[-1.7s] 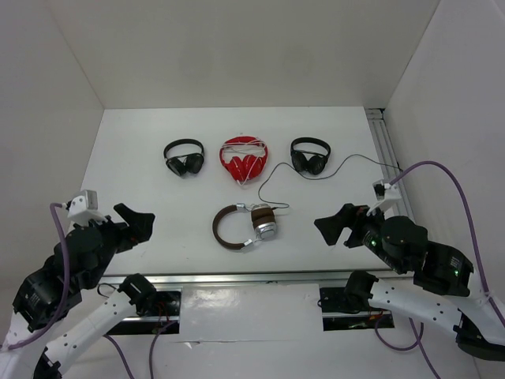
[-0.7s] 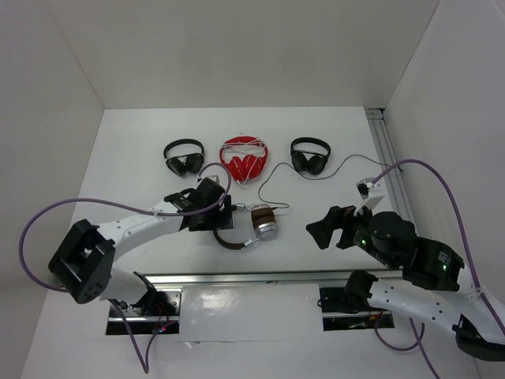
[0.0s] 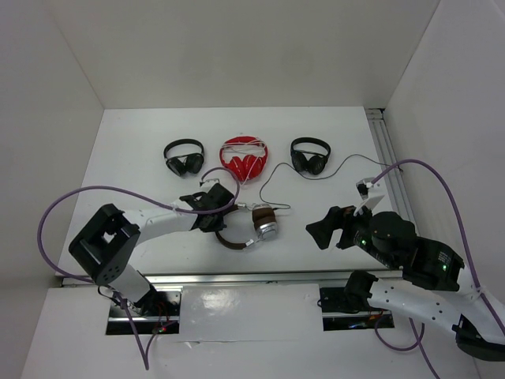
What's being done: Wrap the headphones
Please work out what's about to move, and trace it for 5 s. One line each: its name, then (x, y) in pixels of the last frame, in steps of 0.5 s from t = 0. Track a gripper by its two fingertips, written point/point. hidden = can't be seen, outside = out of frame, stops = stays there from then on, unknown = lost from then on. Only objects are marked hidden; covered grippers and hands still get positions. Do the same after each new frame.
brown and silver wired headphones: (246, 226) (232, 208) (202, 175) (188, 178) (190, 185) (187, 188) (183, 193) (198, 210) (223, 238) (239, 254) (242, 252)
robot's left gripper: (217, 228)/(218, 228) (205, 229)/(205, 229) (158, 174)/(158, 174) (144, 178)/(144, 178) (148, 185)/(148, 185) (144, 188)/(144, 188) (143, 191)/(143, 191) (163, 202)/(163, 202) (199, 215)/(199, 215) (218, 228)/(218, 228) (224, 228)/(224, 228)
robot's right gripper: (307, 225)/(332, 219) (307, 226)/(332, 219) (275, 221)/(294, 210) (257, 209)/(280, 197) (267, 198)/(293, 187) (264, 194)/(289, 184) (275, 186)/(275, 186) (289, 181)/(289, 181) (283, 193)/(283, 193) (281, 191)/(281, 191) (261, 207)/(261, 207)

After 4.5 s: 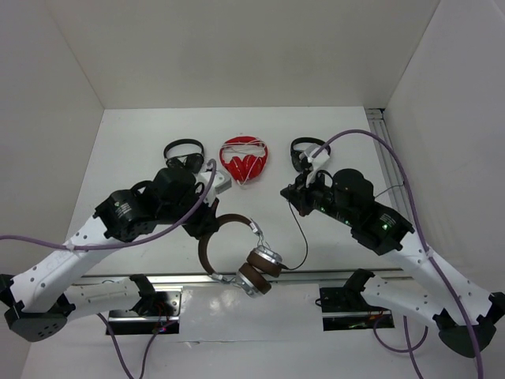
brown and silver wired headphones: (239, 254) (242, 252) (244, 254) (232, 256) (226, 255) (225, 235) (223, 215) (213, 202) (203, 187) (202, 178) (200, 182)
robot's left gripper: (218, 228)/(218, 228) (224, 227)/(224, 227) (226, 226)/(226, 226) (216, 225)/(216, 225) (209, 218)/(209, 218) (197, 201)/(197, 201) (189, 197)/(189, 197) (178, 194)/(178, 194) (168, 189)/(168, 189) (166, 186)/(166, 186) (164, 191)/(164, 191)
robot's right gripper: (281, 191)/(281, 191) (261, 207)/(261, 207) (253, 225)/(253, 224) (246, 228)/(248, 225) (238, 224)/(244, 215) (239, 224)/(247, 214) (245, 223)/(254, 212) (249, 226)/(257, 218) (256, 234)/(256, 234) (245, 257)/(245, 257) (212, 274)/(212, 274)

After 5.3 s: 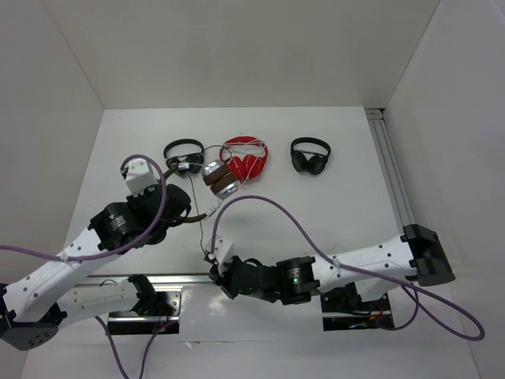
brown and silver wired headphones: (199, 189) (207, 213) (218, 228) (221, 234) (228, 231) (231, 219) (222, 222) (227, 230) (236, 235) stops
robot's left gripper: (163, 199)/(163, 199) (166, 217)/(166, 217) (182, 227)/(182, 227) (185, 231)/(185, 231) (199, 231)/(199, 231) (196, 214)/(196, 214) (184, 217)/(184, 217) (193, 221)/(193, 221) (205, 225)/(205, 225) stops
robot's right gripper: (210, 275)/(210, 275) (215, 259)/(215, 259) (221, 254)/(221, 254) (239, 244)/(239, 244) (249, 202)/(249, 202) (248, 168)/(250, 166) (263, 153)/(265, 151) (267, 149)/(268, 148) (261, 155)/(261, 155) (249, 167)/(249, 167) (249, 166)/(249, 166)

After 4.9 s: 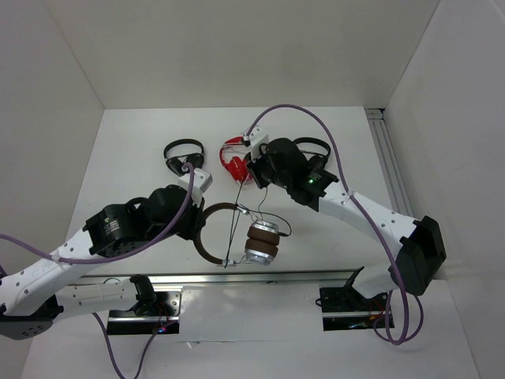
brown and silver wired headphones: (237, 235) (241, 235) (238, 234) (228, 230) (226, 224) (228, 215) (227, 204) (213, 193) (202, 188) (198, 185) (196, 183)
robot's left gripper: (205, 222)/(205, 222) (209, 226)/(209, 226) (207, 227)/(207, 227) (191, 219)/(191, 219) (189, 214)/(189, 214) (194, 206)/(194, 206) (191, 200)/(191, 200) (177, 196)/(177, 196) (167, 195)/(167, 195) (166, 194)/(166, 194) (161, 195)/(161, 195)
robot's right gripper: (249, 169)/(249, 169) (250, 152)/(250, 152) (256, 163)/(256, 163) (245, 179)/(245, 179) (237, 198)/(237, 198) (225, 209)/(225, 209) (223, 218)/(223, 218) (227, 235)/(227, 235) (230, 245)/(230, 245) (232, 247)/(233, 247) (228, 258)/(229, 257)

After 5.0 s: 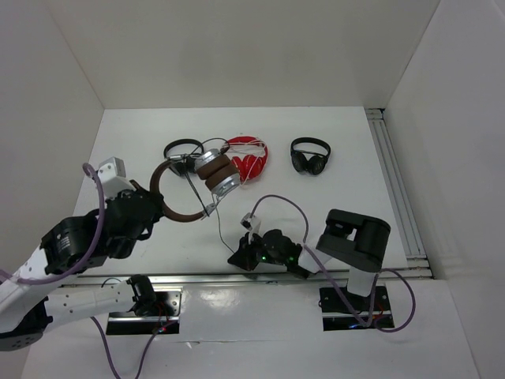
brown and silver wired headphones: (196, 183) (192, 174) (202, 185) (215, 216) (223, 235) (230, 244) (234, 245) (235, 238) (234, 231) (220, 215) (203, 195)
robot's left gripper: (162, 195)/(162, 195) (159, 188)/(159, 188) (167, 195)/(167, 195) (179, 220)/(179, 220) (191, 234)/(191, 234) (202, 236)/(202, 236) (205, 239)/(205, 239) (205, 231)/(205, 231) (199, 223)/(199, 223) (190, 218)/(190, 218) (169, 207)/(169, 207)
robot's right gripper: (228, 260)/(228, 259) (224, 285)/(224, 284) (219, 296)/(220, 294) (213, 283)/(214, 281) (233, 237)/(234, 236) (242, 226)/(243, 224) (257, 196)/(258, 195) (253, 203)/(254, 202) (256, 215)/(264, 208) (259, 214)/(280, 202) (272, 201)/(297, 197)

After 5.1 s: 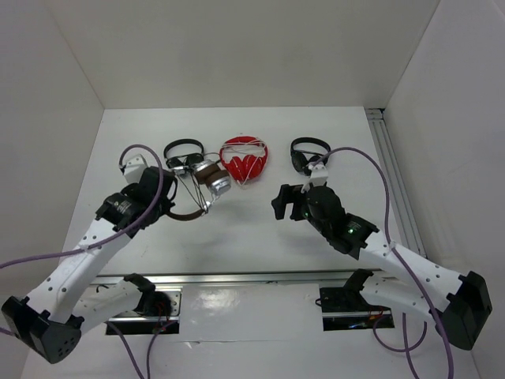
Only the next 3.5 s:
brown and silver wired headphones: (197, 189) (162, 169) (145, 163) (141, 165) (136, 165) stops
robot's left gripper: (162, 203)/(162, 203) (132, 193)/(132, 193) (124, 178)/(124, 178) (121, 188)/(121, 188) (114, 187)/(118, 182) (109, 188)/(120, 171) (122, 150)/(142, 130) (121, 208)/(147, 200)
robot's right gripper: (273, 201)/(298, 198) (268, 217)/(292, 211) (267, 225)/(289, 217) (263, 232)/(285, 224) (257, 239)/(279, 229) (250, 248)/(272, 235) (263, 225)/(288, 214) (316, 214)/(339, 207)

